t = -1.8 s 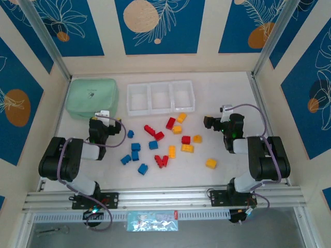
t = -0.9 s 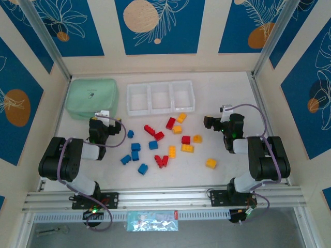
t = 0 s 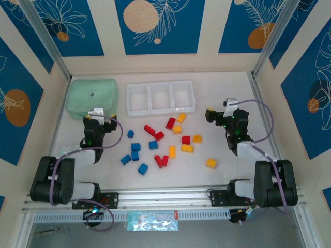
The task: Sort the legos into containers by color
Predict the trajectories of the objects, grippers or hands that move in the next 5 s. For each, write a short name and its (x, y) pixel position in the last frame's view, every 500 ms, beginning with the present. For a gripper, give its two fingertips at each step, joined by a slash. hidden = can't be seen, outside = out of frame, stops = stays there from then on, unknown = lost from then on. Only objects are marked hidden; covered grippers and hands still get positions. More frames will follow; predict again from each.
robot's left gripper: (92, 115)/(111, 115) (89, 120)/(106, 113) (104, 132)/(121, 127) (120, 140)/(138, 140) (123, 135)/(137, 136) (127, 134)/(136, 134) (130, 133)/(134, 134) (133, 117)/(137, 117) (137, 99)/(141, 99) (135, 100)/(144, 100) (130, 122)/(140, 121)
robot's right gripper: (210, 109)/(228, 108) (222, 109)/(236, 118) (197, 121)/(212, 126) (176, 138)/(191, 136) (163, 143)/(176, 136) (159, 146)/(172, 136) (159, 147)/(172, 137) (166, 132)/(180, 127) (167, 126)/(181, 123) (168, 127)/(182, 125) (164, 136)/(178, 132)

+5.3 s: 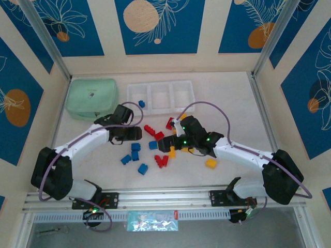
blue lego brick: (136, 147) (136, 147) (136, 147) hidden hidden hidden (137, 102) (139, 100) stops
robot's left gripper: (128, 136)/(139, 135) (132, 147)/(144, 147) (132, 147)/(141, 147) (131, 144)/(139, 144) (133, 114)/(140, 114) (132, 99)/(139, 98) (132, 98)/(142, 98) (134, 118)/(145, 117) (141, 139)/(152, 138) (145, 145)/(156, 145) (149, 146)/(160, 146)
robot's right gripper: (160, 144)/(174, 139) (159, 146)/(173, 142) (159, 146)/(173, 141) (161, 142)/(175, 138) (168, 131)/(182, 130) (170, 128)/(184, 127) (171, 127)/(185, 126) (171, 134)/(185, 133) (171, 144)/(185, 143) stops

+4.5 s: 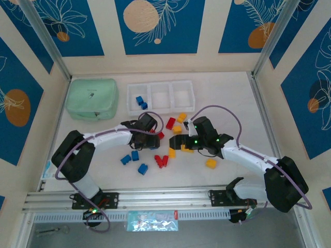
blue lego brick: (153, 145) hidden hidden hidden hidden hidden hidden (142, 98) stops
robot's left gripper: (145, 145)/(156, 145) (149, 146)/(160, 146) (151, 146)/(156, 146) (149, 133)/(154, 134) (139, 99)/(145, 99) (141, 96)/(146, 96) (137, 96)/(145, 96) (131, 116)/(142, 116) (129, 149)/(140, 149) (132, 153)/(141, 153) (132, 155)/(141, 155)
robot's right gripper: (171, 143)/(185, 142) (171, 142)/(185, 142) (172, 142)/(186, 141) (171, 137)/(184, 136) (168, 125)/(182, 125) (169, 121)/(183, 122) (169, 121)/(183, 122) (165, 127)/(179, 126) (160, 146)/(175, 143) stops

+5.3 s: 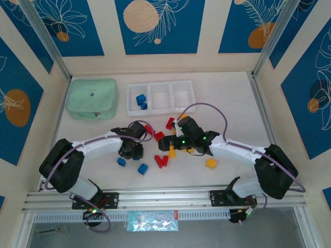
blue lego brick: (136, 156) hidden hidden hidden (136, 105) (136, 105) (136, 105) (136, 105) (136, 105) hidden (136, 105)
robot's left gripper: (134, 156)/(139, 156) (137, 130)/(143, 130) (135, 102)/(140, 102) (132, 96)/(141, 96) (124, 110)/(136, 110) (118, 151)/(133, 151) (118, 162)/(132, 162) (123, 162)/(129, 162) (125, 145)/(130, 145) (129, 109)/(134, 109) (133, 98)/(139, 98)
robot's right gripper: (161, 144)/(176, 142) (163, 136)/(178, 135) (167, 128)/(182, 128) (169, 125)/(184, 125) (166, 133)/(180, 131) (158, 149)/(173, 145) (157, 153)/(171, 149) (157, 150)/(172, 148) (163, 141)/(178, 140) (167, 129)/(182, 128) (170, 123)/(185, 123)

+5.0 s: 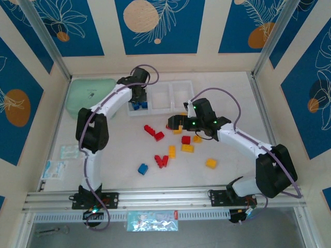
robot's left gripper: (134, 98)/(139, 98) (131, 95)/(141, 95) (130, 109)/(141, 110) (130, 146)/(143, 148) (136, 162)/(148, 164) (137, 168)/(146, 170) (138, 165)/(144, 166) (139, 127)/(144, 128) (140, 101)/(145, 101) (137, 94)/(144, 94) (130, 94)/(143, 93)
robot's right gripper: (170, 123)/(185, 123) (171, 123)/(186, 123) (172, 124)/(187, 125) (170, 134)/(185, 133) (174, 142)/(189, 143) (174, 142)/(189, 143) (175, 141)/(190, 142) (170, 134)/(185, 133) (163, 124)/(176, 121) stops

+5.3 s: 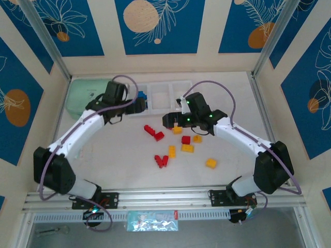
red lego brick: (171, 123) (171, 123) (171, 123) (170, 123) (168, 121) (165, 113) (162, 101) (160, 103) stops
robot's left gripper: (124, 107)/(142, 105) (131, 137)/(146, 136) (133, 140)/(149, 138) (133, 141)/(148, 139) (133, 141)/(148, 138) (132, 132)/(147, 129) (132, 131)/(147, 127) (131, 129)/(146, 127) (126, 138)/(141, 135) (123, 143)/(138, 139) (122, 144)/(138, 139)
robot's right gripper: (165, 121)/(180, 120) (168, 127)/(183, 127) (165, 121)/(178, 121) (165, 122)/(174, 122) (166, 123)/(171, 123) (162, 108)/(166, 108) (159, 100)/(167, 99) (161, 107)/(170, 106) (155, 135)/(166, 131) (153, 139)/(165, 134) (156, 138)/(164, 134)

